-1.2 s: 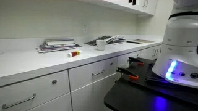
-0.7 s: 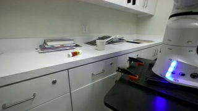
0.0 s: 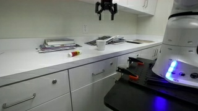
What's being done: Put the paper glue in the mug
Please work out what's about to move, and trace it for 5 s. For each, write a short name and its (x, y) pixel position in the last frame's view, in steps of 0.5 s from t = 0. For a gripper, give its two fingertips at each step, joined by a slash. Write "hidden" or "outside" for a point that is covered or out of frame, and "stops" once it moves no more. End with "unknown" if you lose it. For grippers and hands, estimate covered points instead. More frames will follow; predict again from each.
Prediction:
red and yellow glue stick: (75, 54) (75, 54) (75, 54) (75, 54) (76, 52) (83, 47) (95, 39) (101, 33) (102, 32) (100, 35) (101, 37)
gripper: (111, 20)/(100, 20) (100, 34)/(88, 34) (90, 44)/(80, 43) (82, 51)/(76, 50) (80, 52)/(77, 52) (87, 45)/(84, 44) (98, 36)/(96, 36) (103, 26)/(101, 27) (104, 28)/(102, 28) (102, 31)/(99, 31) (102, 33)/(100, 33)

